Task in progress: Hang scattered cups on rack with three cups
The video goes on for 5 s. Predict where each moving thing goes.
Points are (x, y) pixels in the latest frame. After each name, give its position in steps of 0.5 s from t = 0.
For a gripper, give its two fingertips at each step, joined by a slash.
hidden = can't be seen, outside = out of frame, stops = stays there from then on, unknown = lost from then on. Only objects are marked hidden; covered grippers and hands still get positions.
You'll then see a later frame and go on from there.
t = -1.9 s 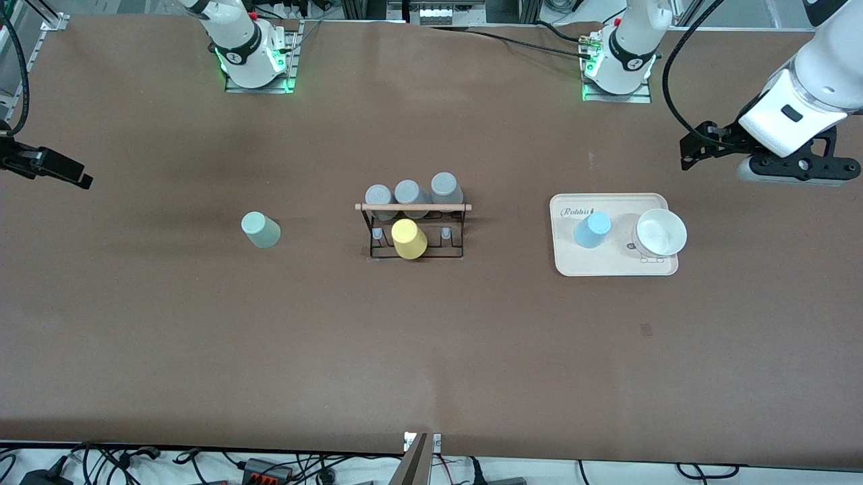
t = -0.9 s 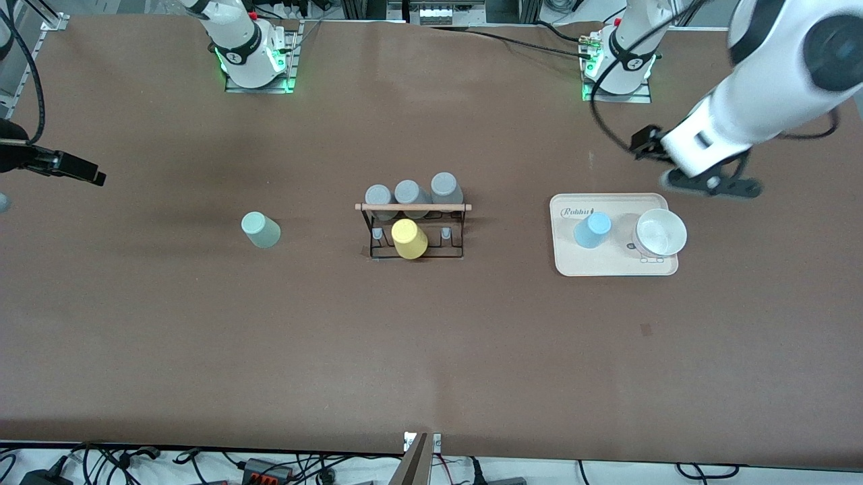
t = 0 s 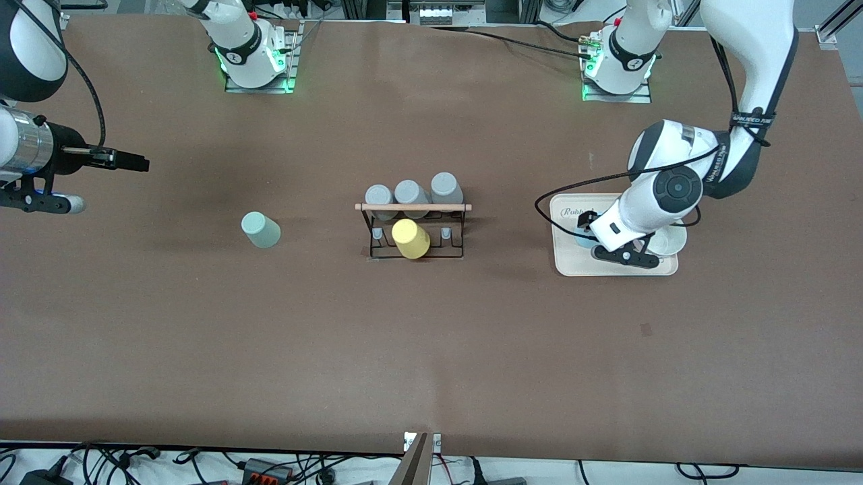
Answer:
light blue cup: (592, 230) (592, 230) (592, 230) (592, 230) hidden hidden hidden hidden hidden (446, 238) (446, 238)
robot's left gripper: (587, 229)/(625, 235) (577, 225)/(613, 229) (577, 223)/(613, 227) (580, 225)/(605, 228) (578, 219)/(605, 222) (527, 209)/(558, 210) (479, 212)/(511, 213) (448, 219)/(478, 220) (438, 223)/(467, 224) stops
robot's right gripper: (101, 159)/(146, 166) (115, 161)/(159, 166) (118, 155)/(162, 160) (123, 156)/(166, 161) (129, 158)/(172, 162) (132, 158)/(175, 161) (135, 159)/(178, 162) (133, 161)/(177, 162) (137, 174)/(180, 176) (171, 201)/(212, 200) (185, 210)/(225, 207)

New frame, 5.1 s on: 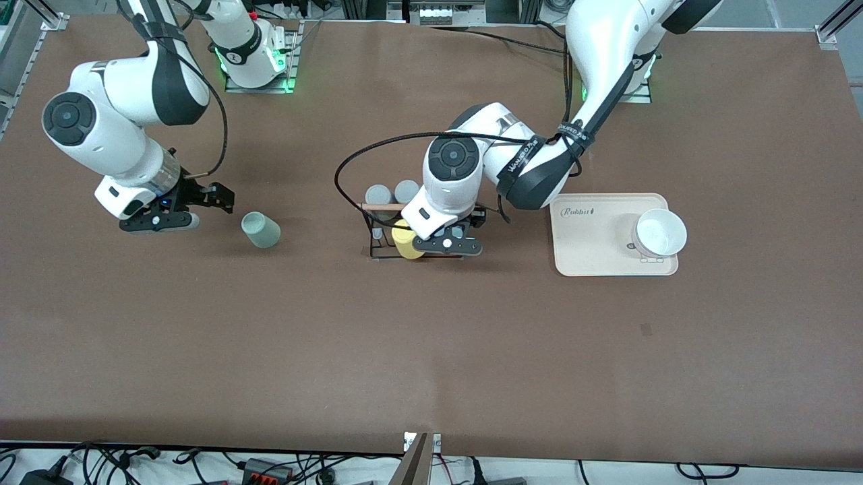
mint green cup: (260, 230) (260, 230) (260, 230) (260, 230) (260, 230) (260, 230) (260, 230) (260, 230) (254, 236) (245, 230) (319, 230)
robot's left gripper: (434, 225)/(462, 227) (434, 227)/(461, 228) (433, 227)/(460, 229) (433, 227)/(460, 229) (433, 228)/(460, 230) (425, 225)/(464, 228) (466, 226)/(511, 226) (581, 235)/(632, 239) (625, 217)/(676, 225) (686, 184)/(740, 190) (685, 181)/(739, 187)
robot's right gripper: (189, 214)/(229, 211) (207, 229)/(245, 226) (223, 228)/(260, 223) (237, 229)/(273, 225) (241, 226)/(276, 222) (242, 225)/(276, 222) (240, 226)/(274, 223) (243, 228)/(272, 225) (240, 232)/(265, 230) (227, 223)/(257, 222) (307, 220)/(337, 224)

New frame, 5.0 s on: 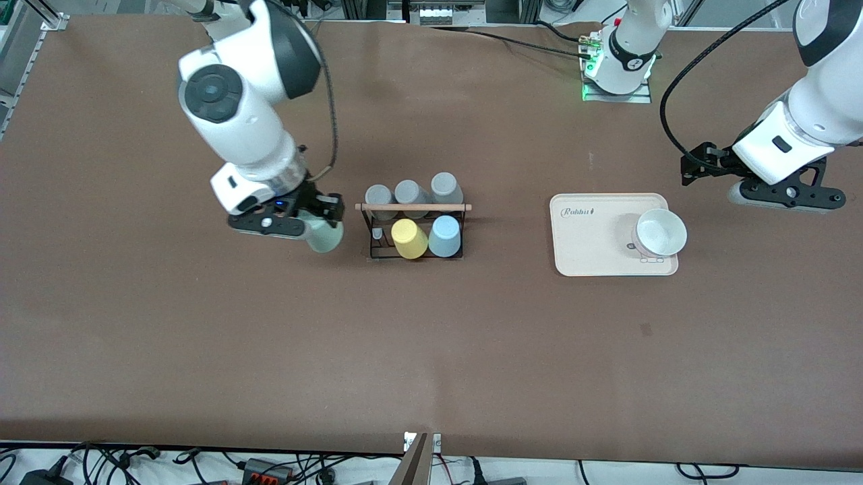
mint green cup: (318, 230) (358, 235) (375, 236) stops
robot's left gripper: (685, 181)/(739, 187) (686, 182)/(739, 189) (696, 181)/(751, 189) (703, 180)/(758, 186) stops
robot's right gripper: (305, 220)/(335, 224) (348, 225)/(377, 230) (361, 226)/(389, 230) (362, 227)/(389, 231) (364, 234)/(390, 238) (365, 234)/(391, 238) (358, 232)/(396, 238) (360, 233)/(398, 240) (350, 228)/(391, 235) (278, 220)/(322, 231) (115, 194)/(166, 202)

